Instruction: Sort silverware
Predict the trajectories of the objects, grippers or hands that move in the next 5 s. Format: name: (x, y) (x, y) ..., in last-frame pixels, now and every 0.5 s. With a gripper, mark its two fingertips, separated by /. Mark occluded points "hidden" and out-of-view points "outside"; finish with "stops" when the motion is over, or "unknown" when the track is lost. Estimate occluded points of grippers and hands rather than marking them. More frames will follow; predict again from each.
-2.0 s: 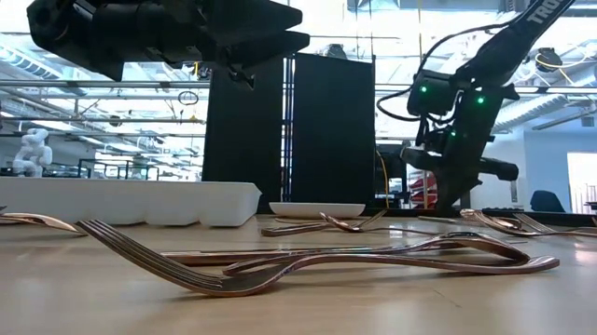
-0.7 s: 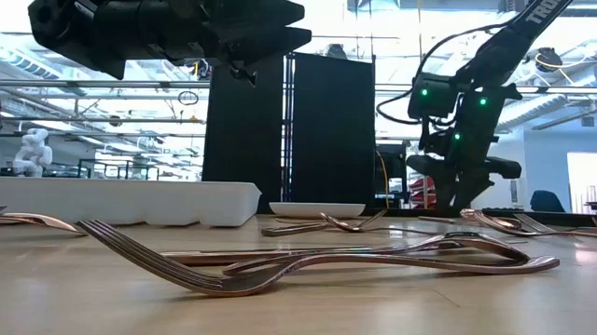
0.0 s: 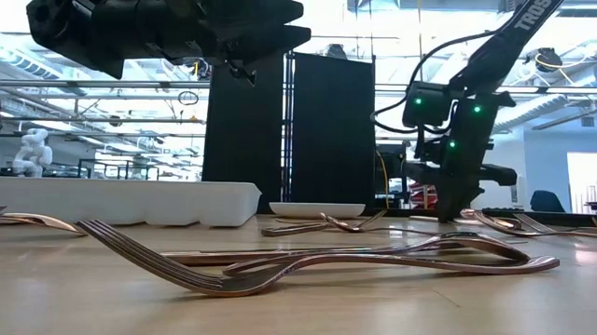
copper knife: (453, 221) (453, 221) (453, 221) (450, 221) (451, 221) (451, 221) (449, 221) (443, 221) (430, 222) (412, 224) (409, 224)
robot's left gripper: (307, 31)/(301, 10) (307, 31)/(301, 10) (307, 32)/(301, 11) (307, 32)/(301, 11) (307, 31)/(301, 10) (307, 33)/(301, 12) (307, 34)/(301, 14) (307, 34)/(301, 13) (305, 50)/(299, 31) (283, 106)/(285, 95) (282, 113)/(284, 102)
robot's right gripper: (452, 226)/(452, 226) (443, 213)/(443, 213) (435, 211)/(444, 211) (445, 231)/(447, 231) (440, 215)/(440, 215) (427, 208)/(428, 209) (408, 203)/(423, 206) (418, 232)/(422, 232) (387, 226)/(389, 226) (360, 207)/(361, 207) (364, 190)/(368, 190)

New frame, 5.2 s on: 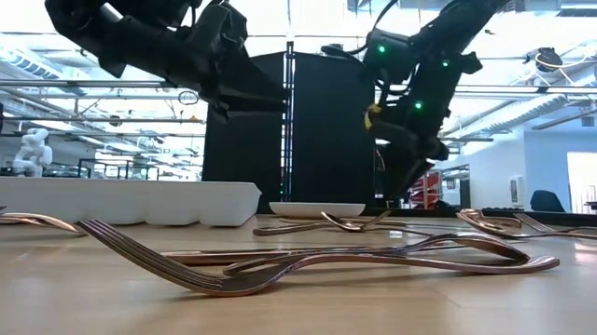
robot's left gripper: (287, 106)/(289, 95) (287, 111)/(288, 101) (286, 113)/(287, 104) (287, 111)/(291, 103) (318, 125)/(318, 123) (320, 195)/(320, 194) (321, 207)/(321, 207) (330, 206)/(330, 206) (327, 220)/(327, 220) (321, 225)/(321, 225) (320, 226)/(320, 226)
robot's right gripper: (385, 198)/(392, 198) (383, 240)/(391, 236) (369, 181)/(369, 181) (394, 172)/(395, 172) (419, 148)/(421, 148) (410, 175)/(411, 176) (393, 195)/(394, 195) (381, 195)/(382, 196) (379, 194)/(380, 194) (378, 209)/(387, 211) (395, 242)/(397, 242)

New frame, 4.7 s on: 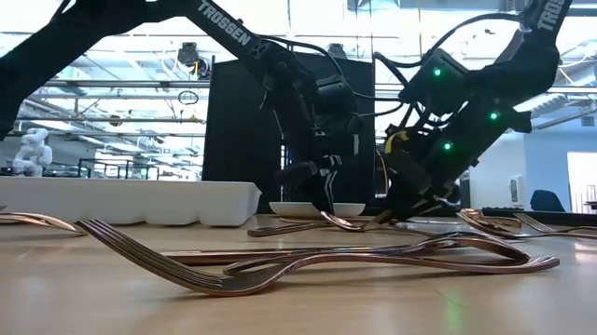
copper knife: (401, 223) (400, 223) (398, 219) (391, 202) (381, 186) (369, 178) (364, 174) (349, 158) (263, 124) (168, 107) (142, 125)
robot's left gripper: (321, 225)/(321, 225) (328, 215)/(328, 215) (346, 174)/(345, 174) (361, 172)/(354, 177) (343, 182)/(334, 186) (340, 183)/(336, 186) (335, 185)/(334, 186) (319, 169)/(318, 169) (227, 122)/(227, 122) (140, 106)/(143, 106) (133, 134)/(137, 132)
robot's right gripper: (382, 232)/(392, 233) (395, 241)/(396, 241) (389, 217)/(389, 217) (369, 196)/(370, 196) (354, 176)/(354, 176) (351, 175)/(351, 175) (347, 171)/(352, 172) (358, 132)/(365, 138) (397, 132)/(404, 139) (399, 130)/(405, 138) (398, 118)/(404, 130)

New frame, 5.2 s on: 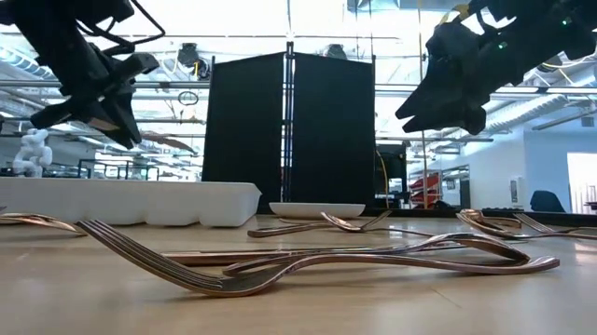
copper knife: (145, 137) (146, 144) (146, 152) (144, 153) (139, 165) (139, 172) hidden hidden hidden hidden hidden
robot's left gripper: (135, 145)/(139, 142) (139, 153)/(144, 151) (143, 161)/(148, 159) (141, 162)/(147, 159) (136, 177)/(142, 175) (134, 184)/(142, 181) (129, 186)/(144, 181) (197, 130)/(205, 126) (234, 95)/(239, 91) (272, 6)/outside (270, 18)/(268, 6)
robot's right gripper: (397, 116)/(404, 128) (397, 116)/(404, 128) (397, 117)/(404, 128) (397, 117)/(404, 129) (398, 118)/(404, 129) (398, 118)/(404, 129) (398, 118)/(404, 129) (396, 115)/(403, 128) (386, 97)/(393, 112) (379, 96)/(382, 115) (376, 102)/(377, 122)

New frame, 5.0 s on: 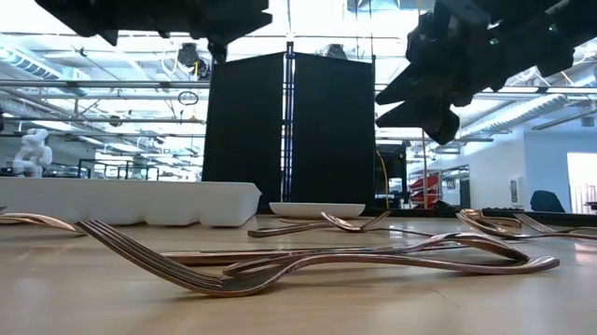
robot's left gripper: (270, 18)/(268, 6) (246, 1)/outside (234, 18)/(229, 6) (235, 25)/(230, 14) (237, 33)/(233, 23) (235, 32)/(231, 19) (226, 55)/(219, 41) stops
robot's right gripper: (376, 102)/(377, 122) (369, 96)/(370, 117) (419, 137)/(426, 150) (491, 161)/(504, 165) (353, 100)/(361, 113) (272, 132)/(268, 132) (273, 162)/(263, 161) (273, 166)/(266, 165) (287, 194)/(275, 189) (285, 214)/(272, 206) (286, 230)/(277, 224)

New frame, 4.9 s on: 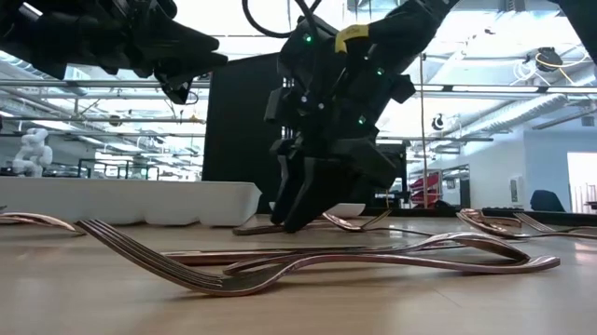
robot's left gripper: (225, 59)/(218, 45) (225, 59)/(218, 45) (199, 85)/(188, 69) (225, 132)/(222, 126) (237, 191)/(237, 191) (232, 204)/(232, 204) (230, 218)/(230, 218) (230, 205)/(230, 205) (236, 187)/(236, 187) (228, 205)/(228, 205) (225, 226)/(225, 226)
robot's right gripper: (288, 231)/(278, 224) (277, 224)/(272, 222) (226, 148)/(224, 148) (313, 128)/(313, 128) (324, 176)/(324, 176) (311, 162)/(311, 163) (311, 162)/(310, 162) (311, 162)/(310, 162) (309, 160)/(309, 160) (301, 163)/(301, 163) (302, 189)/(302, 189)

